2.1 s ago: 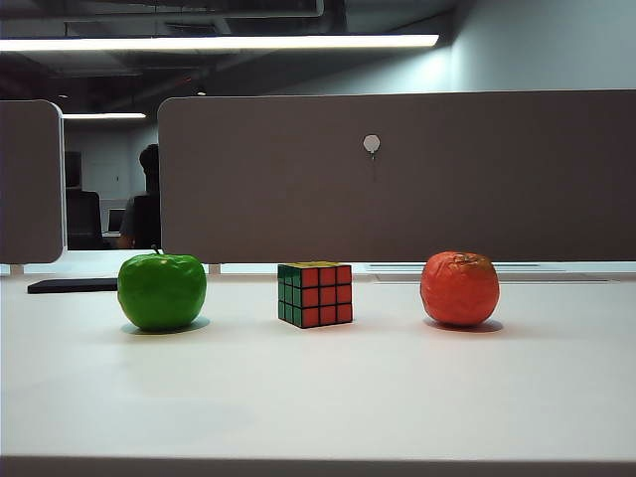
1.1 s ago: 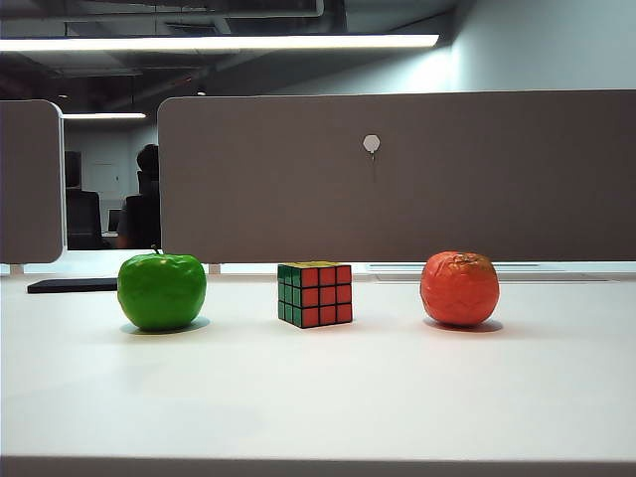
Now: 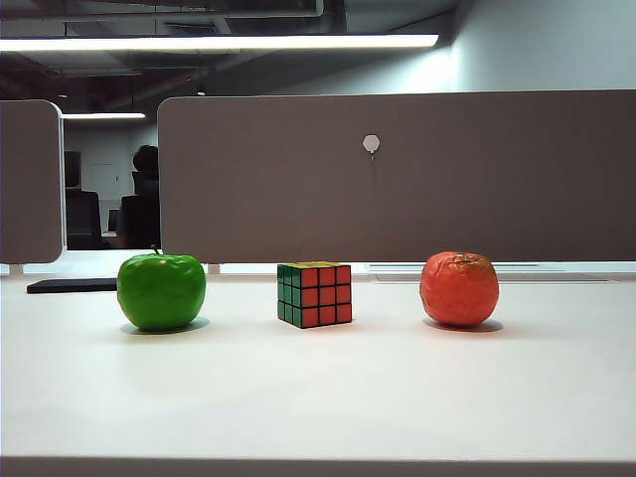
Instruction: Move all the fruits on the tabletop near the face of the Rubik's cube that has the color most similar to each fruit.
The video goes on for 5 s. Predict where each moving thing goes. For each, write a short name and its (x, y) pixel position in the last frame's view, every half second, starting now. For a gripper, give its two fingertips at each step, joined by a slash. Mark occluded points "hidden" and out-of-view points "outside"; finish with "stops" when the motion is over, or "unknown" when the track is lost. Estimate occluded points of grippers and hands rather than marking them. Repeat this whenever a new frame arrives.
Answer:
wrinkled orange fruit: (459, 288) (459, 288) (459, 288) (459, 288) (459, 288) (459, 288) (459, 288) (459, 288) (457, 288) (446, 288) (437, 287)
robot's left gripper: outside outside outside outside (4, 19)/(4, 19) (2, 28)/(2, 28) stops
robot's right gripper: outside outside outside outside (473, 114)/(531, 116) (422, 176)/(490, 174) (429, 224)/(500, 213) (421, 233)/(488, 233) (413, 257)/(479, 258) (408, 262)/(473, 263) (395, 261)/(457, 267)

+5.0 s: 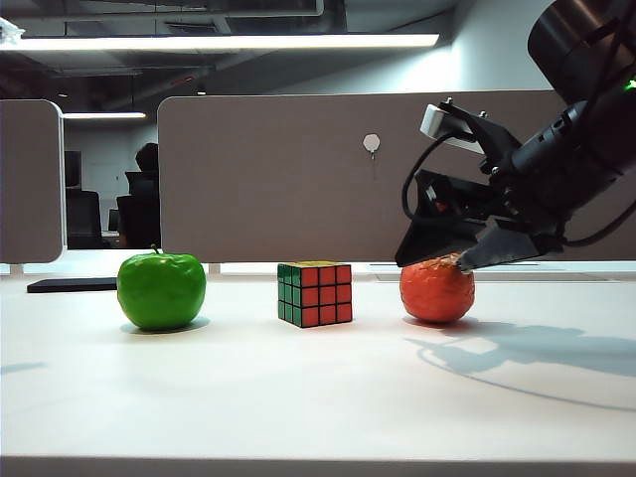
wrinkled orange fruit: (437, 287) (440, 287) (433, 286) (429, 287) (416, 289) (389, 291) (357, 294) stops
robot's left gripper: (1, 33)/(1, 33) (1, 35)/(1, 35) (0, 38)/(0, 38) (0, 38)/(0, 38) outside outside outside outside outside outside outside/(2, 86)
robot's right gripper: (395, 262)/(457, 267) (417, 255)/(481, 258) (393, 281)/(453, 284) (388, 285)/(447, 289) (385, 295)/(444, 301) (359, 297)/(412, 313) (329, 280)/(380, 298) (329, 279)/(380, 297) (334, 188)/(385, 209) (399, 68)/(399, 68) outside

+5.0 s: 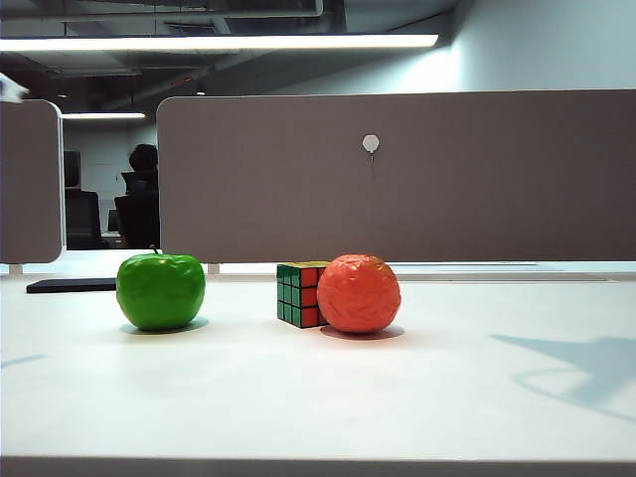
robot's left gripper: outside/(3, 88) (80, 182)/(131, 165) (86, 166)/(139, 153) (85, 168)/(140, 151) (89, 199)/(143, 183) (98, 222)/(151, 216) (126, 219)/(175, 212) (159, 248)/(209, 244) (160, 235)/(211, 230) (146, 269)/(201, 267) (150, 276)/(204, 274)

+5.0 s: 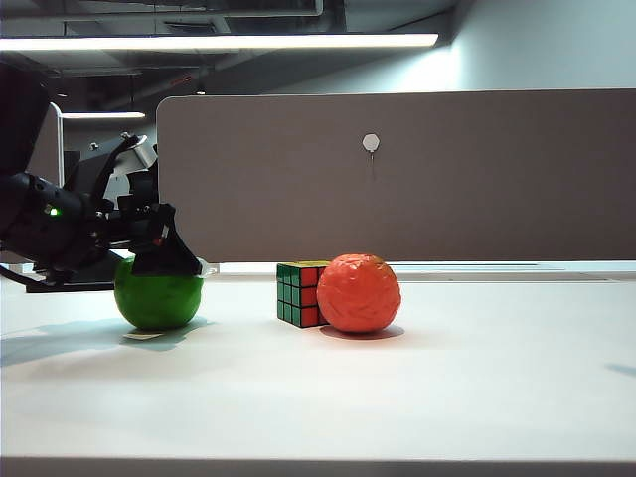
green apple: (158, 291) (187, 292) (205, 294) (222, 296) (218, 296) (218, 296) (227, 296) (226, 296) (231, 297) stops
robot's left gripper: (150, 276)/(204, 274) (172, 282)/(224, 278) (210, 286)/(255, 278) (244, 250)/(287, 237) (230, 275)/(277, 263) (216, 292)/(267, 284) (238, 285)/(288, 275) (241, 278)/(290, 268) (250, 279)/(301, 270) (276, 173)/(324, 153) (210, 78)/(262, 56)

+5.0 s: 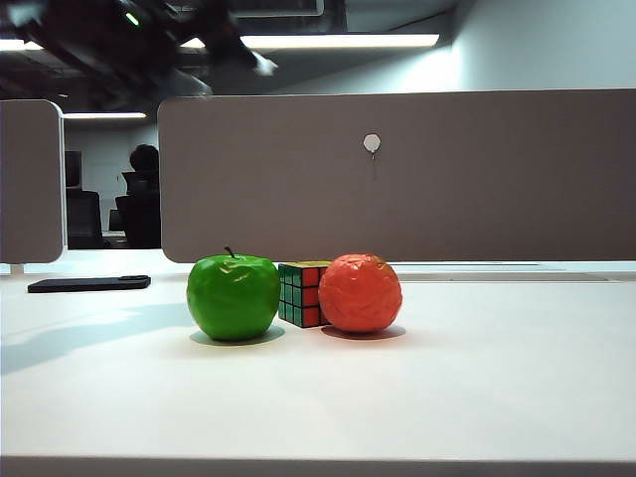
robot's left gripper: (209, 77)/(261, 55) (140, 48)/(141, 48) outside outside outside outside outside outside outside outside outside

